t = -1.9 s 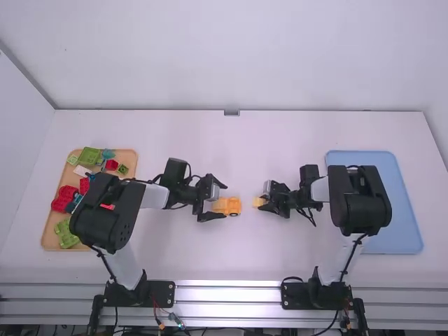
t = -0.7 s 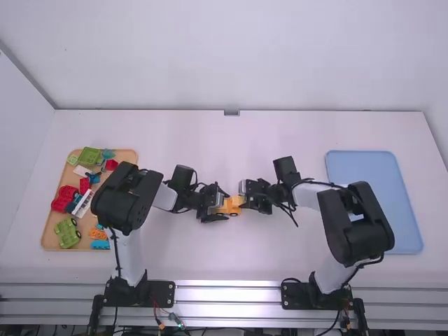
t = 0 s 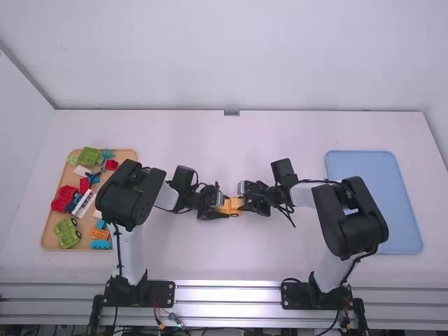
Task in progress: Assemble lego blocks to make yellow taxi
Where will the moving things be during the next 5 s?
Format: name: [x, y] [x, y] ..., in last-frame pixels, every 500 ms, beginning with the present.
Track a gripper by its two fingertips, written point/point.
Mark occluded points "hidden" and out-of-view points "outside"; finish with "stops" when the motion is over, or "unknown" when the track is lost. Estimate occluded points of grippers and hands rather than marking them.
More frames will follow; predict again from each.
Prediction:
robot's left gripper: [230, 200]/[229, 215] [230, 201]/[230, 215] [230, 200]/[230, 215] [230, 200]/[230, 215] [231, 200]/[230, 215] [231, 199]/[231, 213] [231, 199]/[231, 213] [231, 197]/[231, 212] [232, 196]/[231, 216] [219, 190]/[220, 215] [169, 173]/[183, 188]
robot's right gripper: [239, 207]/[239, 200] [235, 207]/[235, 199] [236, 206]/[236, 199] [235, 206]/[236, 199] [236, 207]/[236, 200] [234, 212]/[234, 190] [234, 203]/[234, 203] [233, 201]/[233, 201] [240, 194]/[245, 167] [242, 191]/[249, 163] [241, 185]/[248, 156]

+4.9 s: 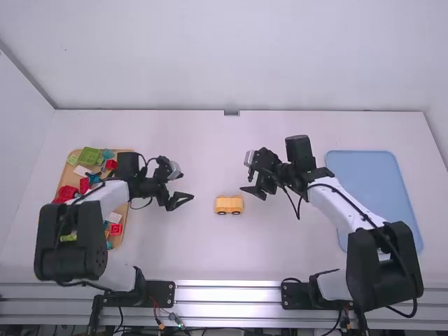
robot's left gripper: [183, 175]/[193, 196] [108, 214]/[126, 190] [86, 242]/[98, 215] [92, 237]/[100, 221] [95, 237]/[102, 225] [94, 237]/[103, 222] [94, 236]/[102, 223] [96, 239]/[104, 225] [96, 238]/[105, 223] [100, 235]/[108, 221] [102, 237]/[109, 224]
robot's right gripper: [241, 187]/[248, 159] [240, 179]/[247, 150] [239, 169]/[250, 141] [239, 169]/[250, 141] [236, 170]/[247, 142] [233, 171]/[244, 142] stops

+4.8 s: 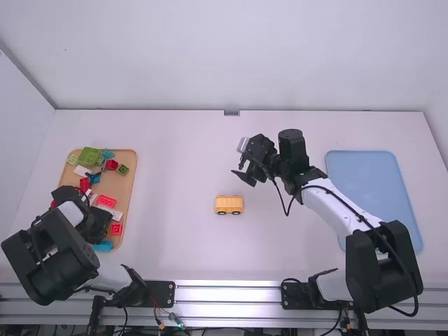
yellow-orange curved lego brick: hidden hidden hidden hidden [154, 159] [210, 155] [220, 155] [222, 155] [227, 158] stops
robot's left gripper: [102, 237]/[109, 223] [103, 236]/[109, 224] [104, 231]/[107, 224] [97, 201]/[102, 194] [165, 152]/[169, 155] [214, 154]/[215, 161] [223, 157]/[223, 163] [225, 160]/[225, 166] [230, 163]/[229, 169] stops
robot's right gripper: [232, 170]/[244, 142] [232, 170]/[244, 142] [232, 170]/[244, 142] [226, 171]/[236, 143] [218, 171]/[223, 143] [227, 164]/[227, 143] [224, 163]/[224, 149] [223, 164]/[223, 149] [219, 164]/[219, 153] [222, 164]/[222, 152] [225, 162]/[225, 153]

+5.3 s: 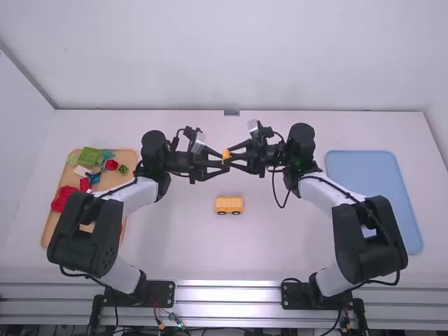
yellow-orange curved lego brick: [226, 156] hidden hidden hidden hidden hidden hidden [263, 207] stops
robot's left gripper: [229, 161]/[229, 167] [228, 154]/[229, 175] [205, 157]/[222, 169] [202, 144]/[219, 160] [195, 159]/[199, 184] [194, 159]/[195, 188] [194, 159]/[195, 188] [196, 159]/[197, 188] [217, 180]/[215, 210] [217, 187]/[215, 217] [218, 185]/[216, 214]
robot's right gripper: [225, 160]/[225, 155] [230, 148]/[232, 143] [264, 164]/[270, 162] [261, 199]/[264, 193] [259, 203]/[260, 197] [260, 205]/[261, 199] [258, 215]/[263, 190] [254, 203]/[259, 176] [258, 212]/[265, 186] [262, 215]/[266, 197] [262, 216]/[266, 199]

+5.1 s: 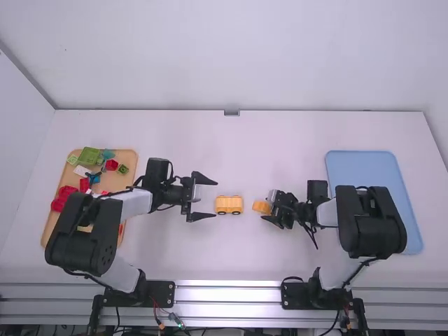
yellow-orange curved lego brick: [262, 207] [262, 208] [262, 208] [262, 206] [258, 203] [249, 201] [243, 201] [238, 202] [234, 204] [230, 205] [230, 204]
robot's left gripper: [218, 185]/[216, 215] [218, 185]/[216, 215] [218, 185]/[216, 215] [217, 186]/[216, 216] [223, 188]/[222, 217] [229, 191]/[227, 217] [230, 197]/[229, 216] [230, 201]/[229, 216] stops
robot's right gripper: [262, 216]/[266, 199] [259, 217]/[263, 202] [258, 214]/[261, 201] [259, 212]/[261, 205] [257, 206]/[259, 199] [249, 205]/[250, 197] [242, 204]/[243, 196] [237, 207]/[237, 199] [234, 206]/[234, 199] [229, 209]/[228, 201] [230, 208]/[230, 201]

